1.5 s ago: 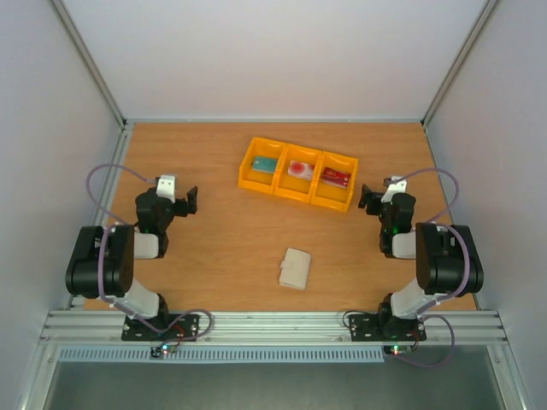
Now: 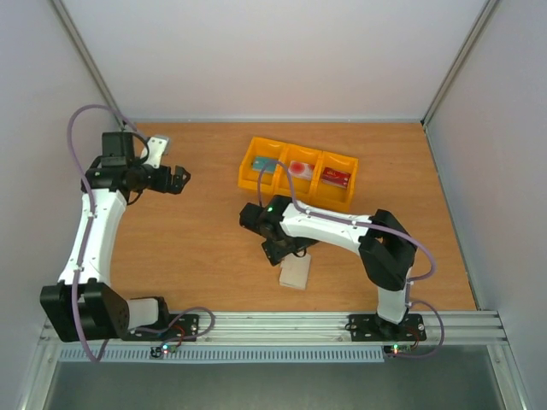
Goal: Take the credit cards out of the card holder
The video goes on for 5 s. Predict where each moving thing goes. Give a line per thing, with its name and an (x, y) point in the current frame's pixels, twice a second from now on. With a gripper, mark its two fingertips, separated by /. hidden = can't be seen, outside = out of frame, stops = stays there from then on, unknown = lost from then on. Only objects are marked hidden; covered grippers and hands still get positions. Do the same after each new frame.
cream card holder: (295, 268) (292, 267) (289, 265) (276, 259) (229, 235) (233, 238) (235, 238) (234, 236) (229, 230) (219, 215) (214, 207)
robot's left gripper: (159, 169)/(189, 176) (165, 177)/(193, 182) (166, 177)/(194, 183) (174, 176)/(199, 182) (194, 163)/(202, 200) (206, 190)/(204, 242) (220, 203)/(215, 248) (222, 235)/(220, 242) (219, 221)/(220, 225) (203, 202)/(207, 203) (205, 203)/(210, 203)
robot's right gripper: (283, 262)/(306, 238) (282, 271)/(301, 251) (293, 265)/(294, 264) (265, 240)/(266, 238) (221, 220)/(221, 218) (233, 225)/(232, 223) (222, 230)/(221, 228) (219, 228)/(218, 226) (234, 218)/(233, 174) (218, 236)/(221, 203) (209, 214)/(212, 197)

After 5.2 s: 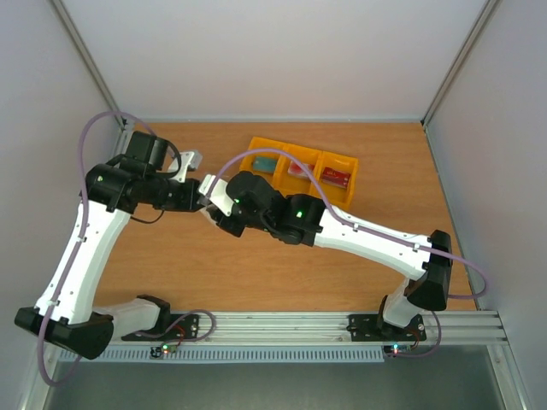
cream card holder: (215, 206) (216, 205) (219, 205) (220, 211) (220, 208) (223, 206) (227, 218) (229, 227) (236, 217) (249, 190) (243, 205)
robot's left gripper: (207, 201)/(211, 201) (209, 200)/(213, 200) (210, 195)/(214, 195) (214, 216)/(217, 216) (210, 203)/(214, 204) (214, 202)/(218, 203) (222, 221)/(224, 224) (222, 226)/(222, 231) (223, 223)/(224, 235) (209, 208)/(228, 233) (215, 212)/(230, 238)
robot's right gripper: (211, 210)/(214, 195) (219, 204)/(222, 191) (221, 193)/(221, 192) (279, 160)/(279, 160) (239, 222)/(246, 189) (231, 211)/(238, 185) (241, 210)/(242, 189) (241, 224)/(238, 212) (238, 224)/(237, 223) (265, 194)/(265, 193) (264, 206)/(264, 205)

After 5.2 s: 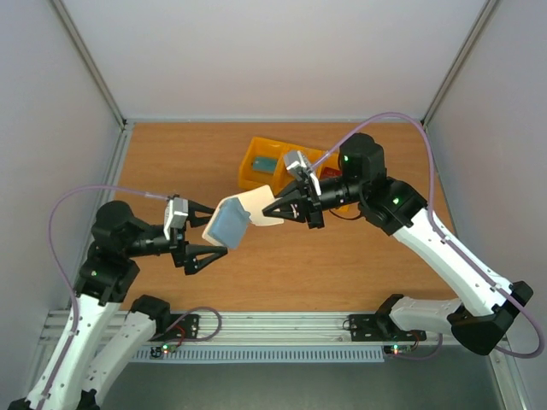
cream card holder: (241, 215) (238, 214) (245, 229) (238, 221) (225, 206) (217, 201) (218, 212) (222, 211) (225, 213) (236, 222) (246, 219)
robot's left gripper: (223, 214)/(226, 249) (222, 210)/(226, 232) (225, 225)/(224, 246) (227, 214)/(227, 237) (227, 215)/(228, 218) (193, 206)/(196, 208) (202, 218)/(204, 220) (202, 220)/(204, 221) (214, 225)/(216, 226) (224, 235)/(227, 239) (224, 237)/(226, 253)
robot's right gripper: (264, 212)/(264, 210) (264, 216)/(264, 214) (277, 230)/(276, 228) (264, 219)/(264, 218) (253, 208)/(251, 201) (263, 196)/(279, 174) (240, 221)/(242, 203) (236, 223)/(241, 201) (230, 226)/(245, 196) (239, 224)/(239, 222) (255, 221)/(254, 219)

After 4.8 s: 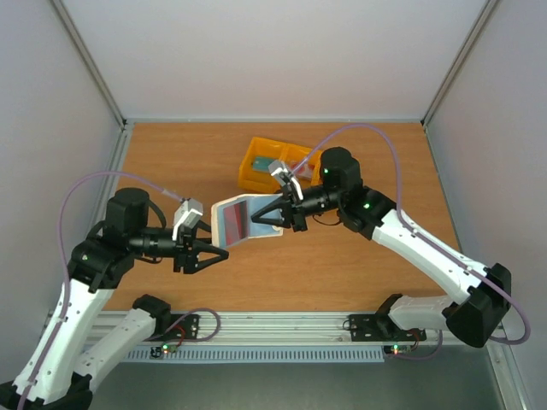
cream card holder: (246, 219) (246, 220) (243, 220) (237, 216) (241, 208) (250, 211) (253, 217) (258, 220) (260, 224) (258, 218) (258, 217)
robot's left gripper: (224, 237)/(228, 254) (221, 229)/(225, 241) (222, 226)/(226, 235) (231, 219)/(234, 229) (231, 216)/(234, 234) (227, 220)/(228, 228) (231, 221)/(230, 225) (231, 224)/(230, 226) (232, 220)/(229, 229) (232, 218)/(231, 227) (232, 220)/(232, 223)
robot's right gripper: (252, 220)/(252, 218) (253, 222)/(252, 220) (253, 225)/(253, 223) (245, 222)/(244, 220) (243, 213)/(243, 211) (261, 213)/(260, 211) (264, 219)/(263, 217) (269, 221)/(268, 219) (274, 225)/(273, 223) (270, 218)/(269, 216) (270, 222)/(269, 220)

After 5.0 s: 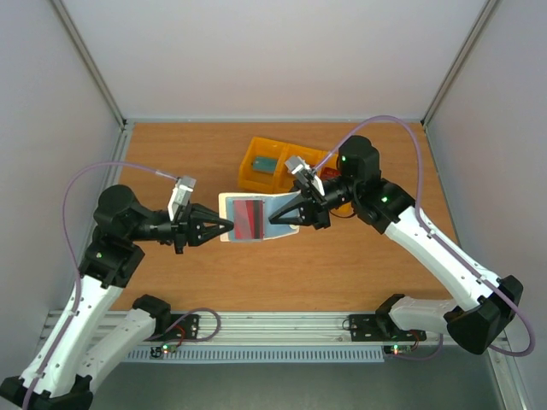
cream card holder: (258, 217) (260, 220) (263, 227) (260, 224) (257, 221) (257, 222) (257, 225) (256, 224) (251, 221) (255, 223) (260, 229)
robot's left gripper: (232, 221)/(232, 223) (232, 220)/(232, 223) (231, 213)/(229, 219) (232, 218)/(227, 234) (232, 220)/(232, 223) (231, 217)/(231, 220) (235, 217)/(235, 224) (239, 213)/(238, 225) (238, 213)/(236, 231) (239, 216)/(233, 244) (236, 214)/(229, 232)
robot's right gripper: (270, 222)/(269, 220) (273, 224)/(272, 222) (279, 232)/(277, 230) (273, 225)/(272, 223) (270, 224)/(268, 222) (268, 228)/(267, 226) (261, 232)/(260, 230) (257, 229)/(256, 227) (258, 224)/(257, 222) (268, 226)/(266, 224) (278, 233)/(277, 230)

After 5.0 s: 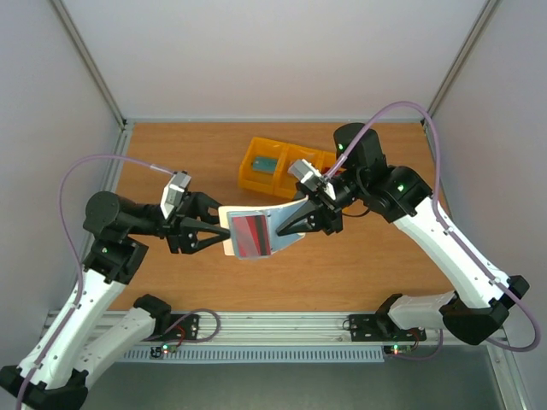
cream card holder: (260, 229) (257, 227) (255, 224) (240, 213) (239, 249) (242, 257) (244, 256) (246, 256) stops
robot's left gripper: (236, 214)/(229, 232) (235, 211)/(228, 230) (230, 220)/(229, 222) (222, 205)/(223, 206) (225, 244)/(226, 243) (228, 247)/(230, 247) stops
robot's right gripper: (278, 232)/(277, 230) (274, 230)/(273, 228) (274, 229)/(272, 227) (252, 210)/(254, 193) (250, 233)/(260, 218) (230, 252)/(237, 245) (234, 257)/(237, 253) (241, 257)/(241, 257) (247, 258)/(247, 258) (256, 259)/(259, 257) (266, 256)/(279, 245)

